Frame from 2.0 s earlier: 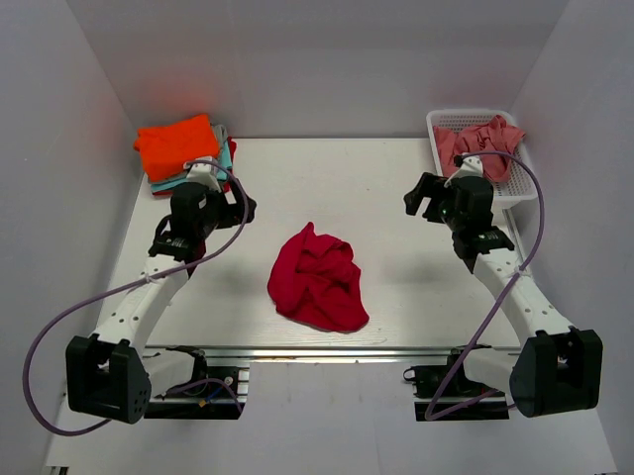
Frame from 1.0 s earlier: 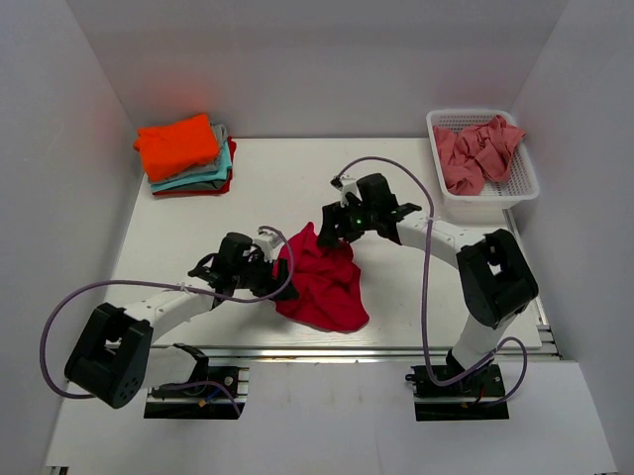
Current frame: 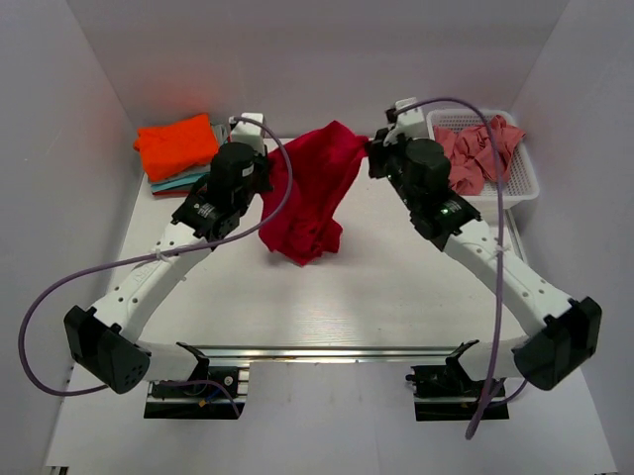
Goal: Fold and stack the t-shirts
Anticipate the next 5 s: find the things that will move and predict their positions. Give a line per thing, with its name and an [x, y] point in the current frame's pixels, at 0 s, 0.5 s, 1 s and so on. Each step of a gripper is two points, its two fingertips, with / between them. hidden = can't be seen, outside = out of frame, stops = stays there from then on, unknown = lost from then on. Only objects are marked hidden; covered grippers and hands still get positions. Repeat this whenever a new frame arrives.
red t-shirt: [308, 191] [321, 195] [332, 201] [328, 224] [331, 225] [338, 221] [338, 221] [338, 221] [338, 221] [339, 218] [345, 197]
robot's left gripper: [264, 164]/[264, 164] [228, 119]/[228, 119] [225, 121]/[225, 121] [298, 138]/[298, 138] [274, 165]/[301, 174] [232, 216]/[264, 212] [258, 279]/[287, 279] [274, 280]/[299, 282] [284, 283]/[285, 283] [268, 278]/[268, 278] [240, 213]/[240, 213]
robot's right gripper: [367, 142]/[367, 142] [433, 86]/[433, 86] [486, 114]/[486, 114] [414, 154]/[414, 154] [391, 164]/[420, 163] [384, 186]/[413, 189] [385, 248]/[413, 253] [377, 269]/[400, 273] [372, 279]/[384, 281] [383, 268]/[383, 268] [422, 186]/[422, 186]

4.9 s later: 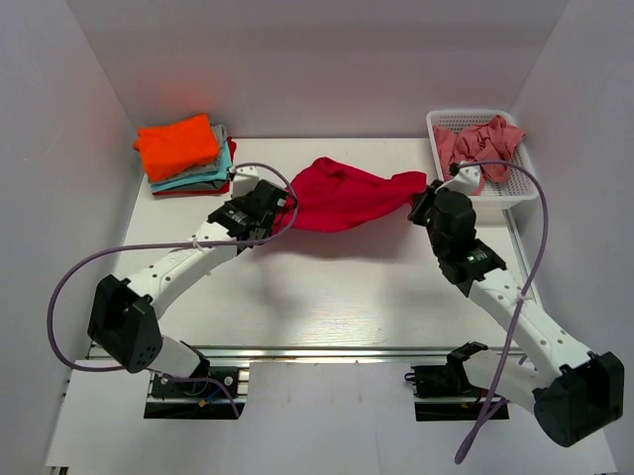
red t-shirt: [345, 198] [345, 195] [319, 191] [290, 204] [311, 252] [319, 246] [323, 243] [323, 243] [320, 254] [313, 272] [313, 272]
robot's left gripper: [244, 222]/[244, 222] [183, 153]/[183, 153] [115, 95]/[115, 95] [17, 64]/[17, 64] [218, 84]/[218, 84] [231, 153]/[257, 153] [236, 145]/[265, 145] [246, 217]/[275, 213] [234, 246]/[262, 238] [218, 241]/[248, 231] [237, 231]/[266, 226]
robot's right gripper: [417, 194]/[417, 194] [466, 131]/[466, 131] [513, 116]/[513, 116] [544, 152]/[544, 152] [450, 160]/[450, 160] [407, 172]/[427, 177] [387, 165]/[416, 168] [384, 224]/[412, 229] [384, 260]/[412, 266] [379, 262]/[408, 263] [400, 241]/[423, 234]

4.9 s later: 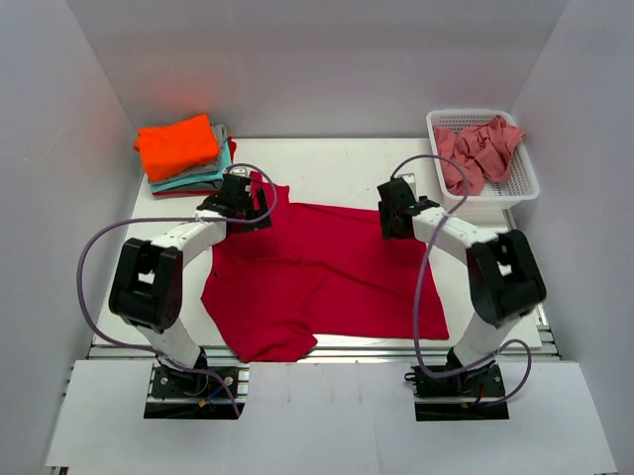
red t-shirt: [313, 272] [313, 272] [313, 272] [316, 269] [320, 265] [320, 263] [319, 239] [319, 222] stops
robot's left gripper: [235, 227]/[264, 222] [238, 240]/[267, 237] [236, 242]/[265, 239] [235, 238]/[265, 234] [236, 230]/[265, 227] [236, 218]/[265, 214] [241, 200]/[268, 195] [254, 170]/[280, 169] [238, 188]/[268, 185] [238, 304]/[266, 297] [247, 321]/[264, 318]
robot's right gripper: [395, 234]/[421, 231] [405, 232]/[420, 226] [415, 227]/[416, 227] [412, 193]/[412, 193] [402, 180]/[427, 174] [370, 197]/[397, 193] [376, 205]/[403, 208] [382, 172]/[407, 175] [375, 174]/[404, 175] [404, 214]/[433, 224] [414, 243]/[443, 254]

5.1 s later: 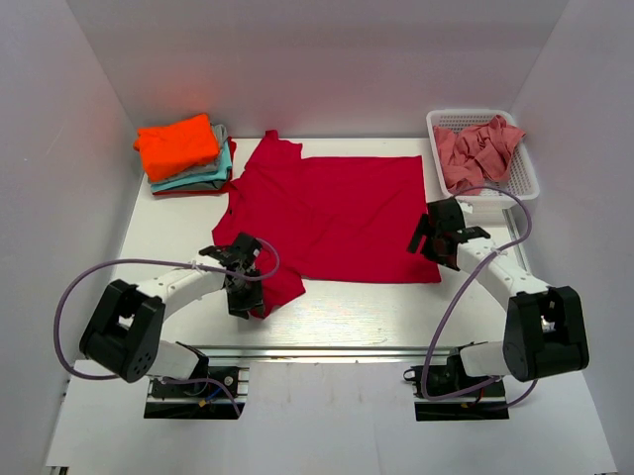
red t-shirt: [319, 221] [319, 220] [319, 220] [321, 218] [321, 218] [322, 216] [327, 210] [326, 199] stops
robot's left gripper: [247, 316]/[262, 313] [249, 302]/[249, 302] [249, 311]/[249, 311] [264, 286]/[264, 286] [262, 287]/[262, 287] [265, 271]/[265, 271] [261, 220]/[261, 220] [253, 186]/[253, 186] [245, 169]/[259, 169] [241, 183]/[269, 182] [238, 226]/[266, 221]
robot's right gripper: [417, 251]/[446, 262] [423, 272]/[449, 284] [431, 286]/[431, 286] [427, 281]/[432, 283] [422, 277]/[433, 281] [424, 275]/[424, 275] [421, 240]/[421, 240] [422, 211]/[422, 211] [419, 196]/[426, 198] [389, 196]/[413, 200] [387, 219]/[412, 225]

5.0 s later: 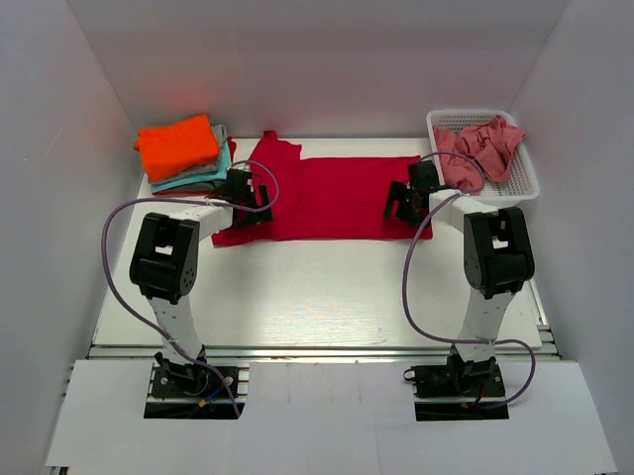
red t-shirt: [323, 196] [314, 246] [312, 265] [312, 265] [312, 265] [312, 265] [312, 265] [312, 266] [314, 271] [316, 283] [316, 284]
robot's left gripper: [239, 225]/[266, 220] [218, 279]/[248, 268] [215, 258]/[245, 245] [231, 189]/[257, 184] [243, 195]/[248, 193] [244, 197]/[244, 197] [242, 190]/[242, 190] [238, 204]/[238, 204] [233, 237]/[233, 237] [232, 298]/[232, 298] [219, 300]/[249, 286]
robot's right gripper: [386, 218]/[411, 225] [395, 254]/[419, 263] [394, 248]/[421, 255] [392, 204]/[419, 212] [396, 205]/[423, 213] [398, 202]/[425, 211] [396, 200]/[416, 208] [409, 205]/[409, 205] [420, 205]/[420, 205] [426, 229]/[427, 229] [424, 241]/[453, 253]

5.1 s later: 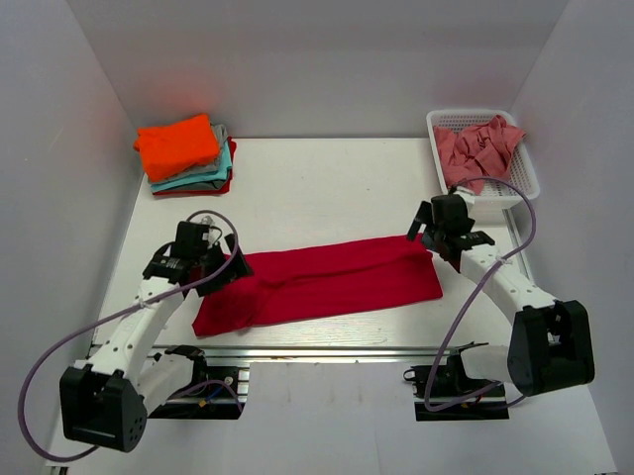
robot's left gripper: [223, 285]/[252, 272] [258, 270]/[283, 264] [273, 285]/[298, 284] [288, 303]/[310, 306] [276, 289]/[297, 292] [287, 303]/[293, 304] [294, 298]/[294, 298] [298, 290]/[306, 292] [281, 263]/[311, 269] [242, 300]/[273, 292] [256, 256]/[284, 246]
robot's right gripper: [414, 233]/[443, 244] [382, 241]/[409, 247] [388, 247]/[415, 256] [389, 248]/[416, 256] [395, 246]/[423, 255] [399, 247]/[427, 256] [400, 247]/[428, 256] [400, 250]/[428, 259] [400, 239]/[429, 248] [380, 243]/[404, 249] [377, 258]/[401, 263]

